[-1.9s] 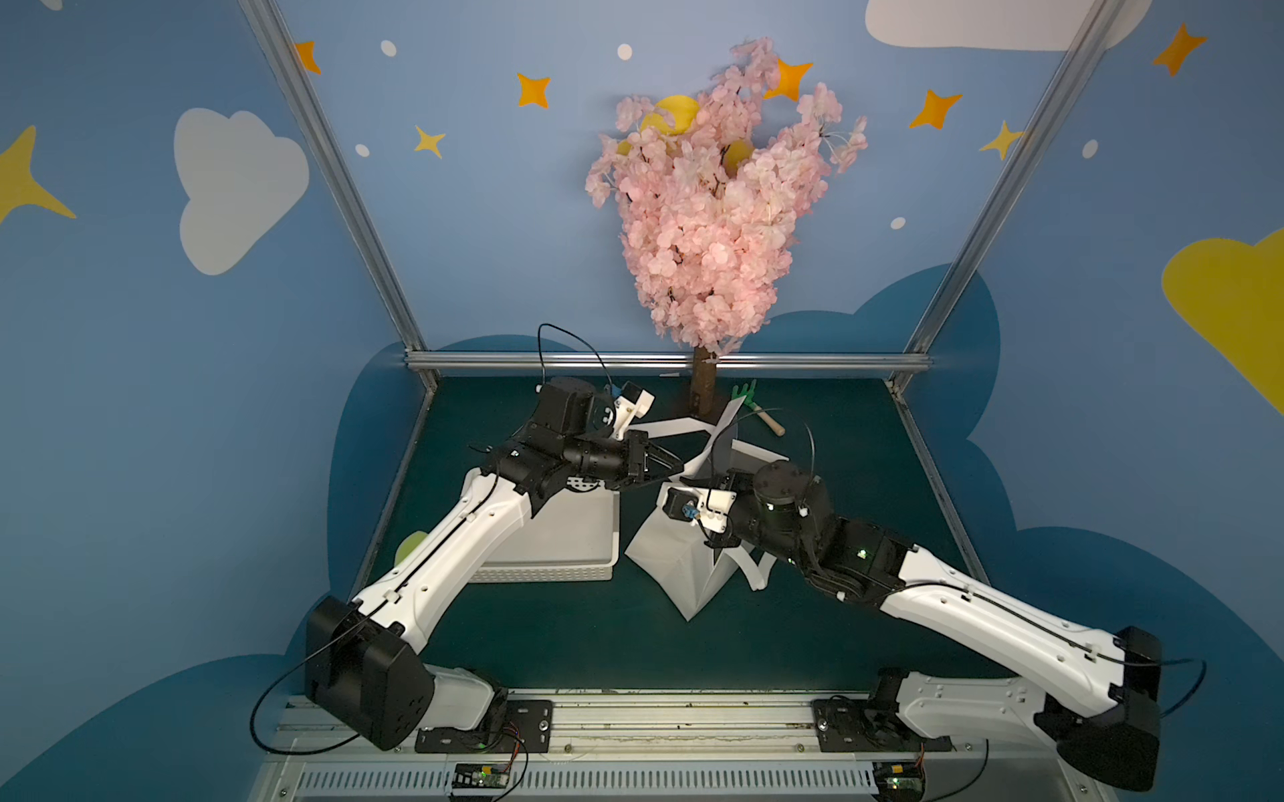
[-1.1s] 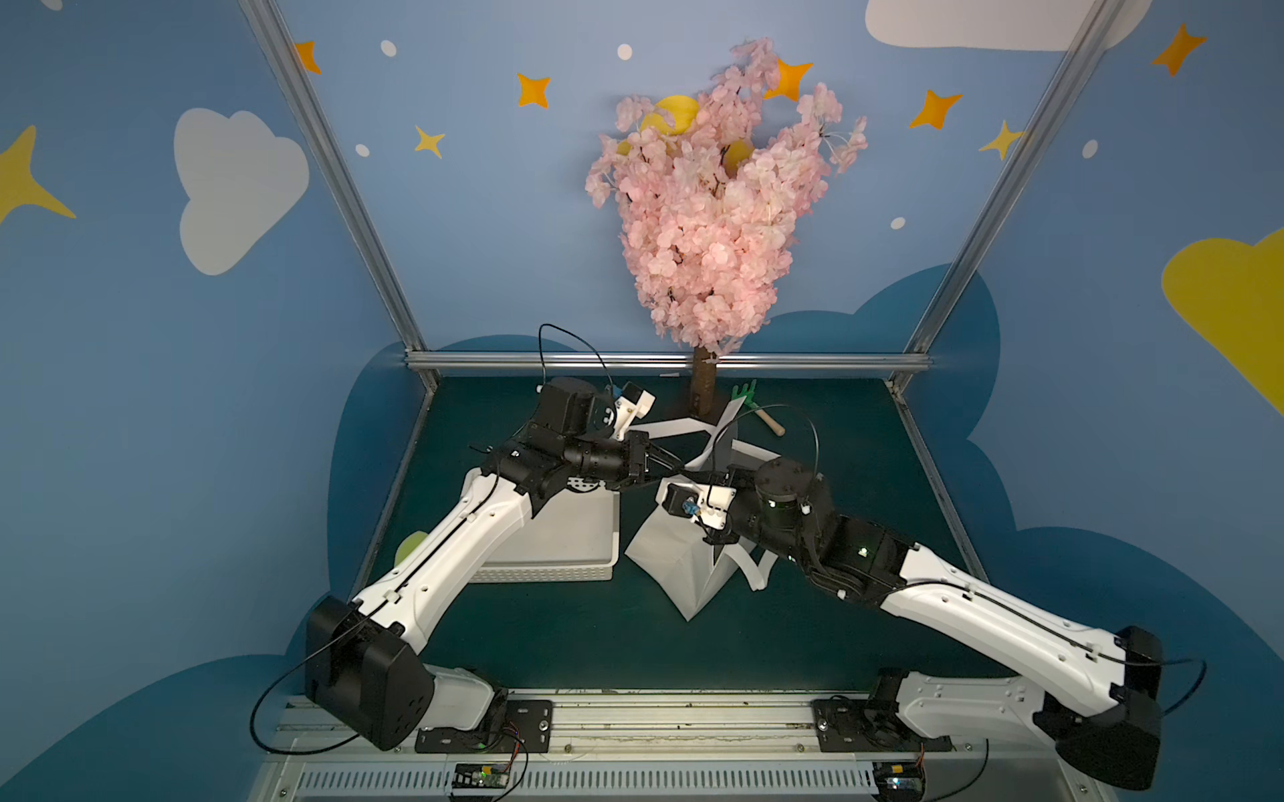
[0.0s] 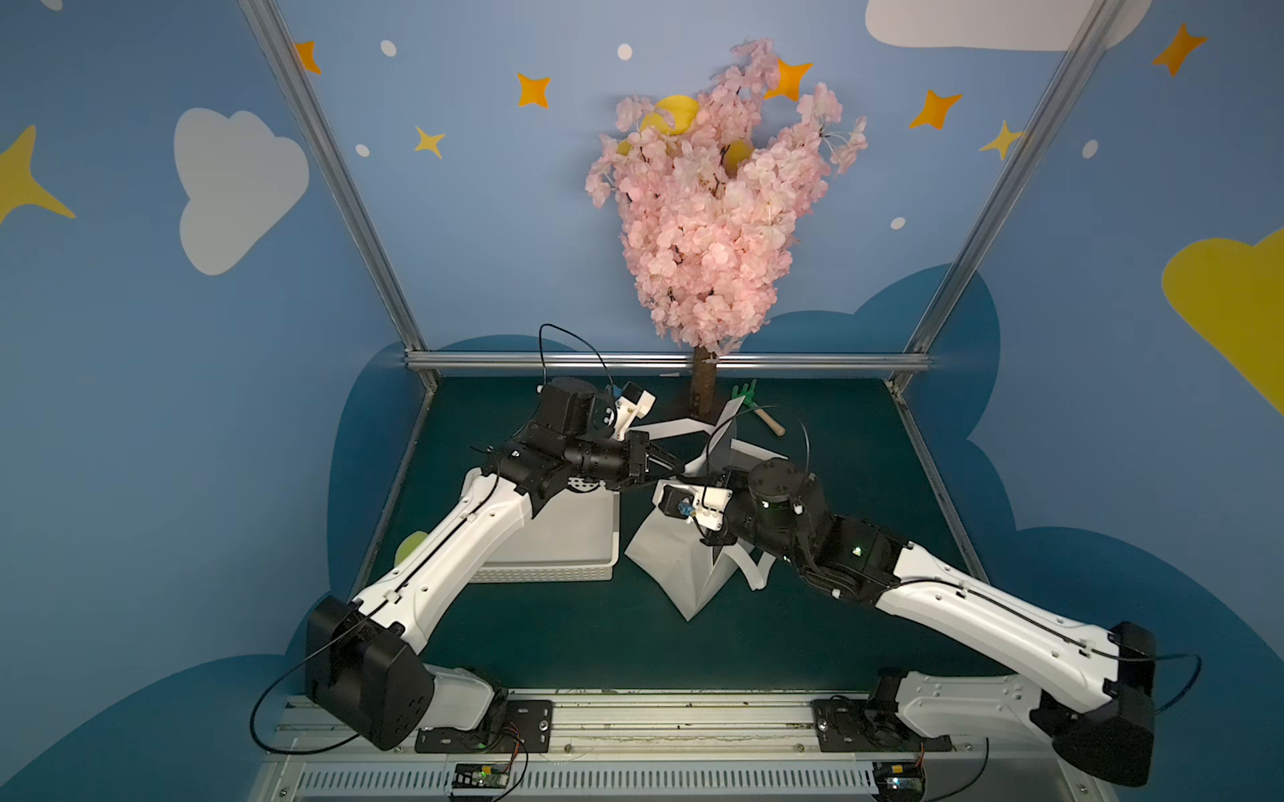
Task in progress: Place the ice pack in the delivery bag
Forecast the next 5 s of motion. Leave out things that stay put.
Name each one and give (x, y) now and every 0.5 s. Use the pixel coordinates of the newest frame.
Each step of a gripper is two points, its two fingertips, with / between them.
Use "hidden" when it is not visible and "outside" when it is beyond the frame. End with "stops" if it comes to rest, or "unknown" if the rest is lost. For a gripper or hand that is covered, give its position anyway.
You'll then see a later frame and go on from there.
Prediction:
robot's right gripper: (678, 485)/(681, 476) (678, 482)/(678, 481) (699, 465)/(699, 465) (687, 488)/(692, 474) (680, 492)/(684, 482) (682, 484)/(682, 483) (690, 469)/(690, 469) (708, 466)/(715, 455) (682, 493)/(688, 477) stops

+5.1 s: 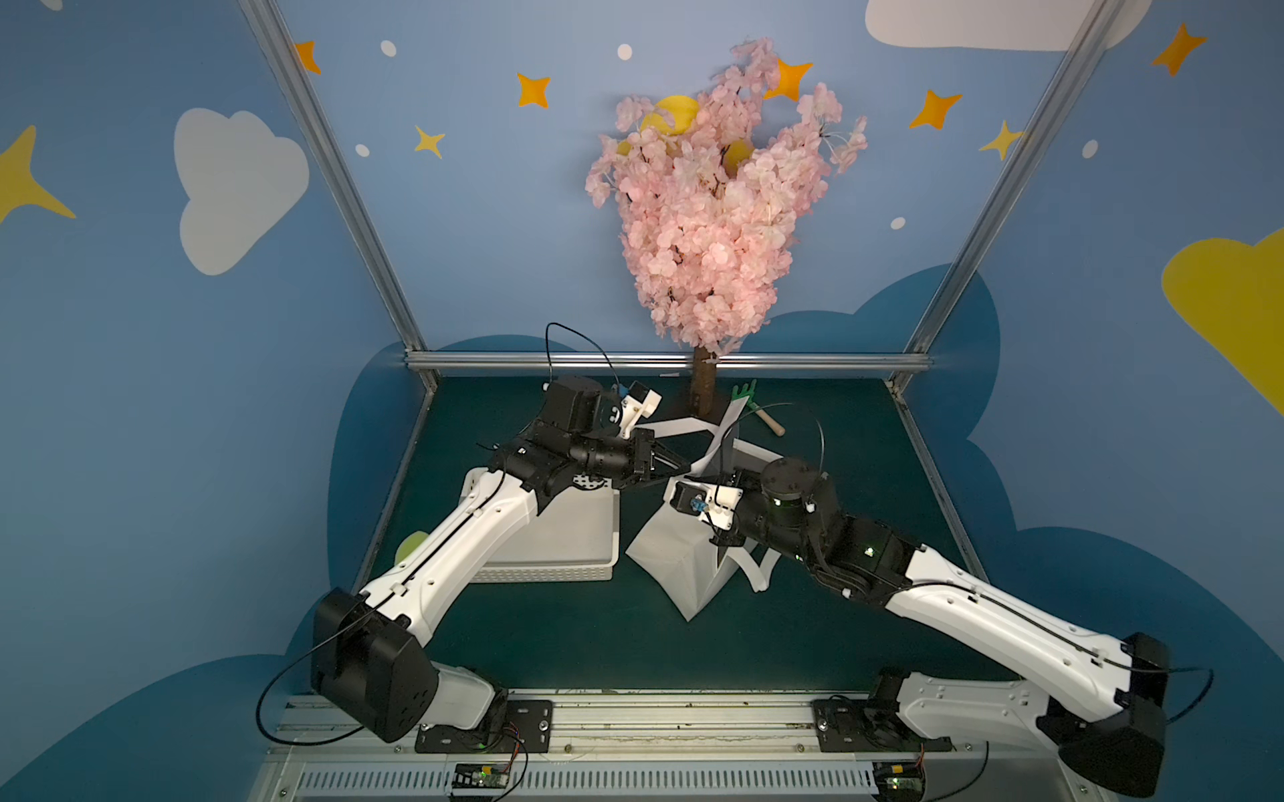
white adhesive backing strip: (714, 439) (714, 439) (714, 439) (717, 436) (729, 428) (772, 414) (823, 416) (850, 457) (837, 491) stops
robot's left gripper: (689, 466)/(689, 466) (689, 466)/(689, 466) (688, 466)/(688, 466) (682, 462)/(688, 459) (682, 460)/(687, 456) (681, 459)/(686, 456) (670, 451)/(676, 448) (649, 441)/(656, 439) (636, 451)/(645, 449) (641, 490)/(653, 490) (631, 510)/(650, 522)
robot's right gripper: (684, 488)/(688, 478) (683, 484)/(684, 481) (684, 482)/(684, 482) (697, 470)/(697, 470) (704, 464)/(704, 464) (781, 419)/(781, 419) (898, 384)/(898, 384) (867, 451)/(892, 450) (803, 479)/(824, 470) (729, 538)/(740, 522) (700, 513)/(713, 499)

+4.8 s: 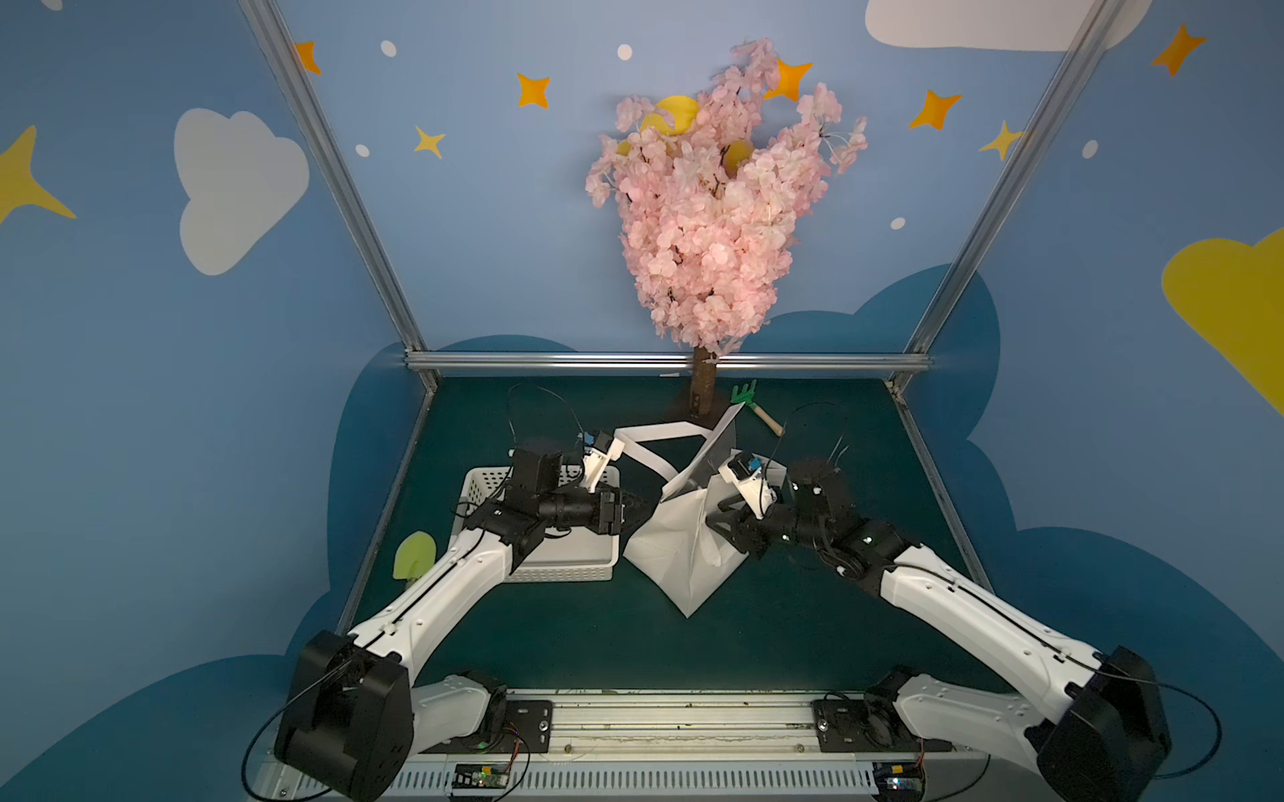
robot's left gripper: (640, 501)/(656, 507) (627, 521)/(650, 542) (612, 497)/(645, 525) (647, 511)/(672, 540) (669, 518)/(697, 545) (681, 512)/(692, 519) (669, 508)/(669, 508) (651, 512)/(651, 512) stops
robot's right gripper: (707, 520)/(719, 506) (698, 510)/(710, 496) (696, 511)/(708, 497) (690, 511)/(703, 497) (688, 512)/(701, 498) (695, 511)/(710, 497) (745, 500)/(773, 478) (748, 510)/(774, 488) (705, 425)/(714, 416) (693, 465)/(700, 458) (691, 480)/(700, 470)

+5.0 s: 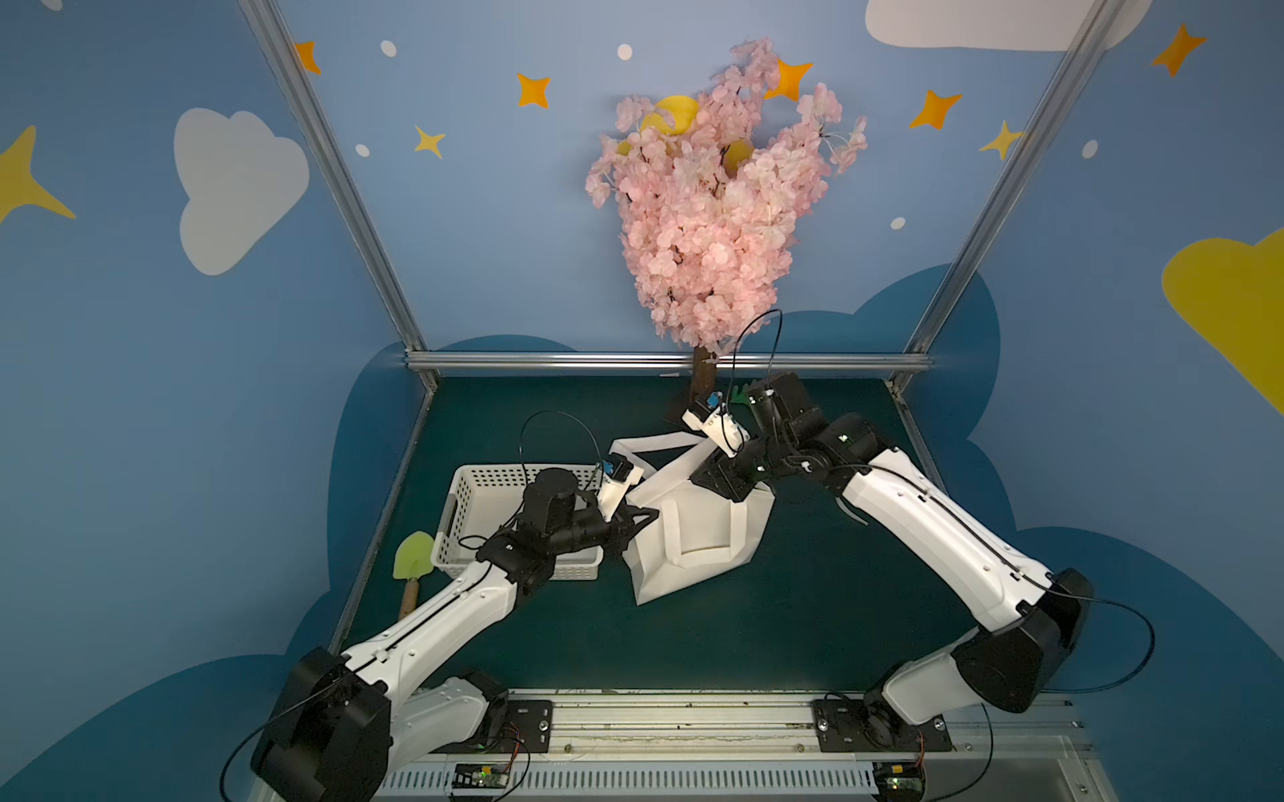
robot's right gripper: (691, 480)/(700, 470) (703, 463)/(723, 429) (728, 504)/(751, 466) (742, 514)/(767, 480) (728, 494)/(742, 460) (727, 484)/(727, 447) (738, 475)/(736, 438) (719, 497)/(711, 459) (720, 511)/(717, 478) (725, 500)/(724, 481) (724, 492)/(724, 490)

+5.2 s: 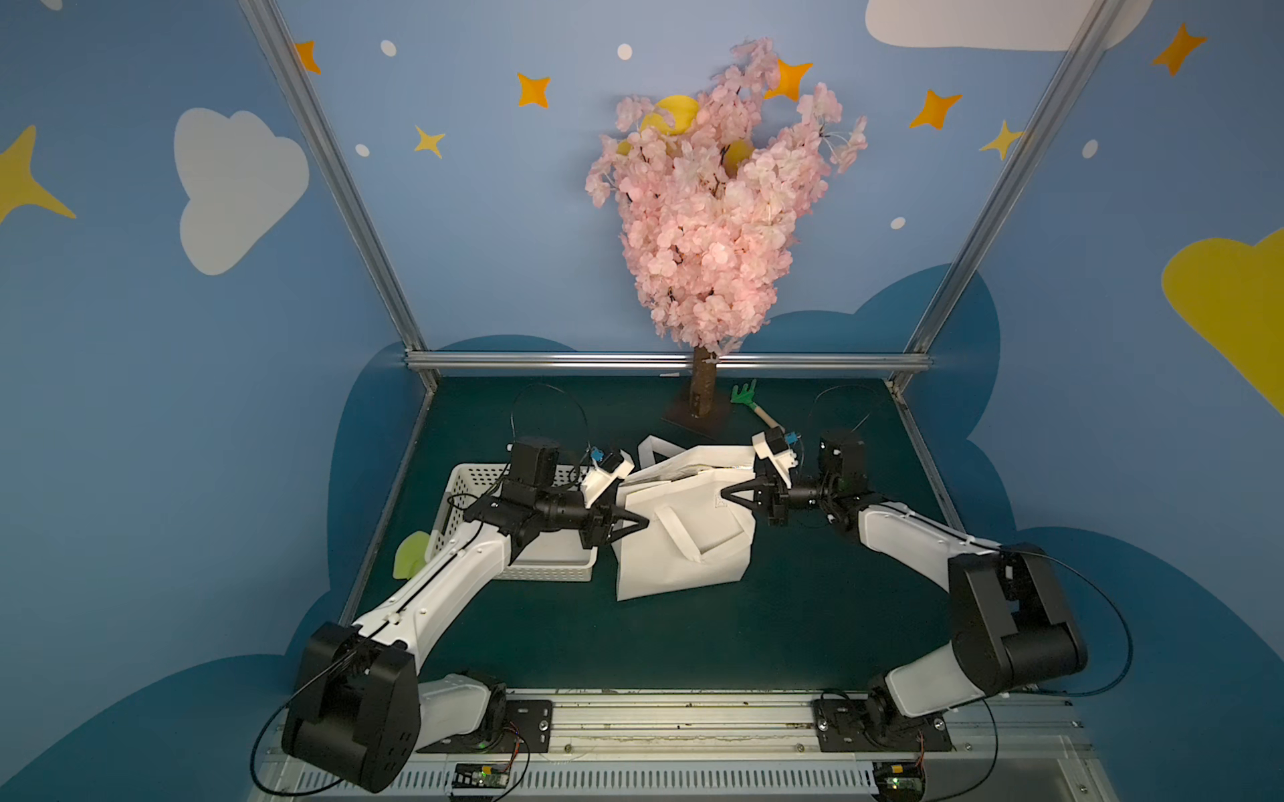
robot's left gripper: (640, 506)/(647, 522) (603, 454)/(631, 482) (617, 412)/(640, 420) (657, 449)/(673, 459) (665, 473)/(680, 486) (668, 483)/(683, 497) (677, 471)/(687, 479) (687, 475)/(691, 479) (686, 478)/(691, 482) (687, 480)/(693, 483) (688, 491)/(693, 495)

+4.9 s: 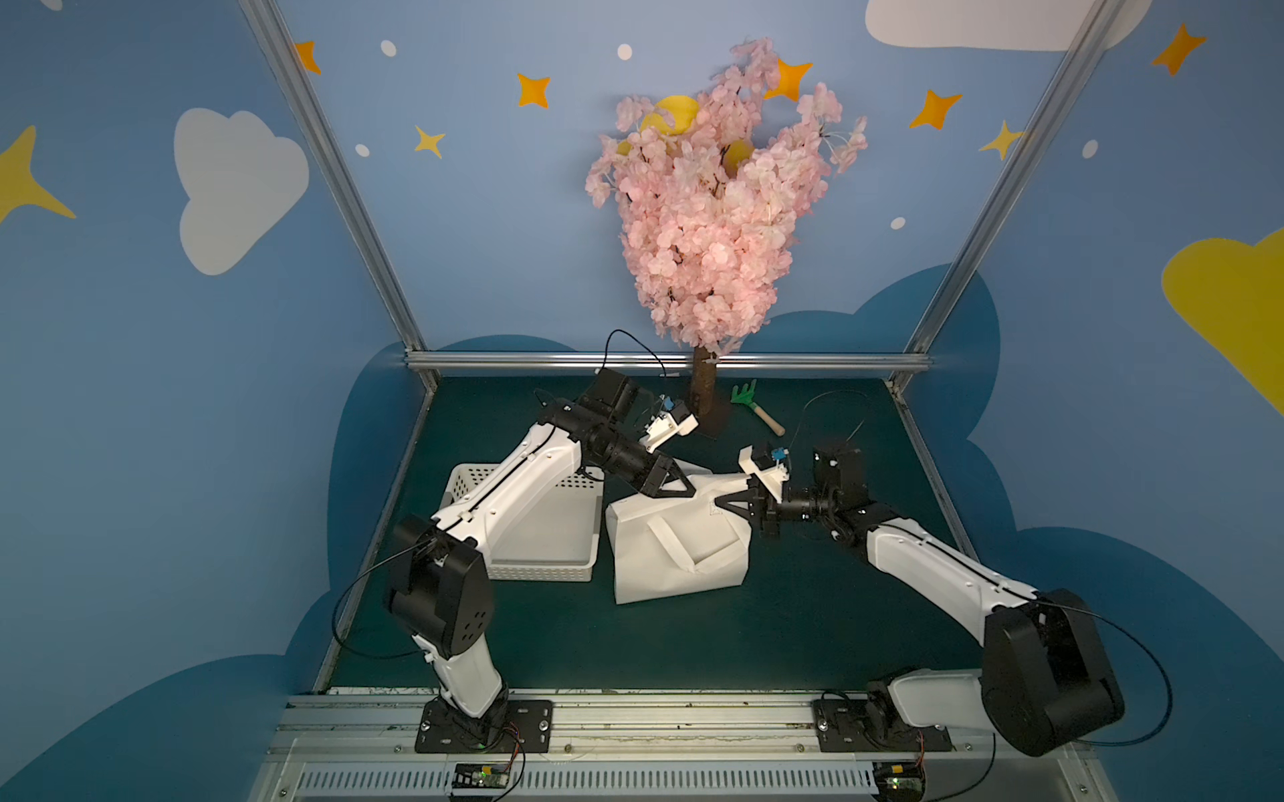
robot's left gripper: (687, 489)/(692, 493) (684, 492)/(688, 496) (683, 499)/(683, 499) (685, 501)/(685, 502) (685, 502)/(685, 502) (666, 496)/(677, 508) (631, 510)/(641, 517) (623, 509)/(632, 516) (624, 491)/(638, 499) (631, 500)/(638, 504) (627, 511)/(633, 514)
robot's right gripper: (717, 500)/(717, 500) (716, 501)/(716, 501) (715, 507)/(716, 501) (737, 515)/(754, 474) (724, 498)/(728, 483) stops

